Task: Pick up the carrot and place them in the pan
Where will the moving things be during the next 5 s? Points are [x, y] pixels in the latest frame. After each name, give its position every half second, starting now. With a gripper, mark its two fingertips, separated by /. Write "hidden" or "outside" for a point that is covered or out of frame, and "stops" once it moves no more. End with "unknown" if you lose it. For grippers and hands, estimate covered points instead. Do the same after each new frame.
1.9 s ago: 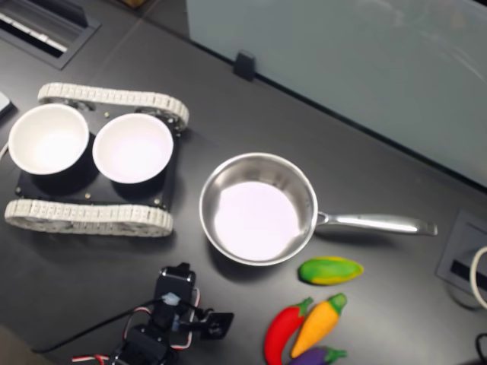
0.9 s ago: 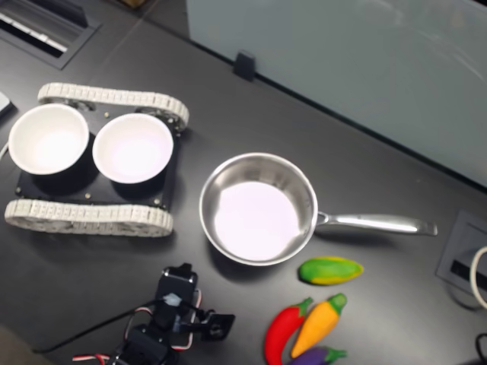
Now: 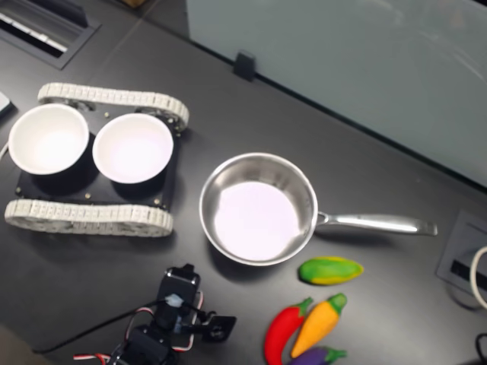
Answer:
robot's right gripper: [193, 260]/[192, 261] [193, 262]/[192, 263] [196, 262]/[195, 263] [206, 262]/[205, 263] [216, 257]/[214, 258] [232, 248]/[231, 249] [254, 245]/[252, 246] [281, 245]/[280, 246] [310, 249]/[305, 251] [341, 250]/[316, 261] [351, 250]/[315, 268]

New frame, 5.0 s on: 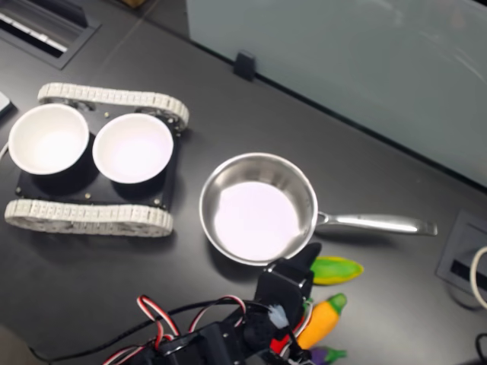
orange toy carrot: [319, 324] [319, 324] [319, 324] [319, 324] [319, 324] [319, 324] [319, 323] [323, 326] [328, 332] [329, 333] [336, 329]
robot's right gripper: [351, 250]/[315, 268] [358, 258]/[312, 283] [353, 271]/[305, 302] [351, 296]/[302, 327] [356, 310]/[308, 340] [355, 312]/[310, 341] [348, 315]/[304, 342] [344, 318]/[306, 342] [322, 333]/[307, 342] [314, 338]/[309, 340] [316, 325]/[311, 327]

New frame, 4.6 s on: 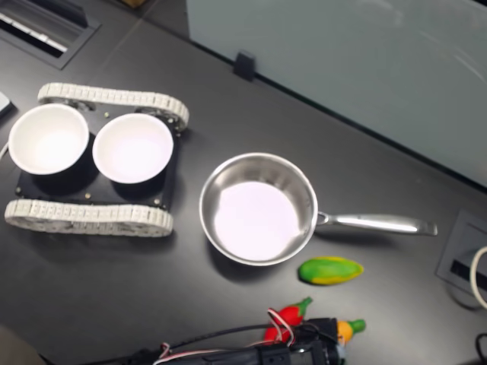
orange toy carrot: [330, 334] [337, 328] [352, 321] [359, 314] [338, 289] [318, 264] [295, 238] [271, 211] [259, 197] [256, 197] [254, 198]
robot's right gripper: [315, 336]/[310, 338] [319, 322]/[315, 323] [339, 310]/[334, 311] [354, 299]/[349, 299] [345, 285]/[340, 285] [326, 252]/[321, 253] [296, 212]/[292, 214] [271, 187]/[267, 190] [264, 181]/[261, 183] [263, 183]/[260, 186] [262, 191]/[259, 194]

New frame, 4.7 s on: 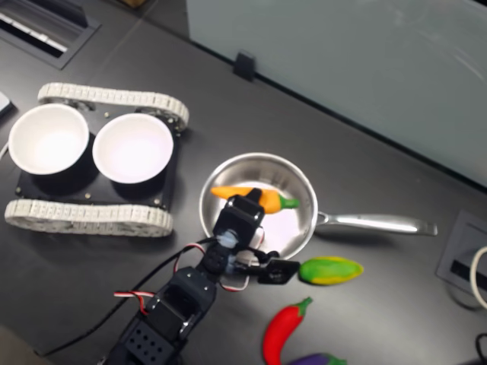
orange toy carrot: [256, 198] [253, 198] [250, 198] [245, 199] [237, 202] stops
robot's right gripper: [262, 187]/[259, 190] [258, 191]/[255, 193] [265, 187]/[257, 194] [261, 175]/[243, 195] [269, 161]/[238, 195] [280, 151]/[235, 197] [266, 178]/[245, 198] [247, 188]/[244, 190] [235, 197]/[234, 198] [215, 213]/[214, 214] [203, 234]/[202, 235]

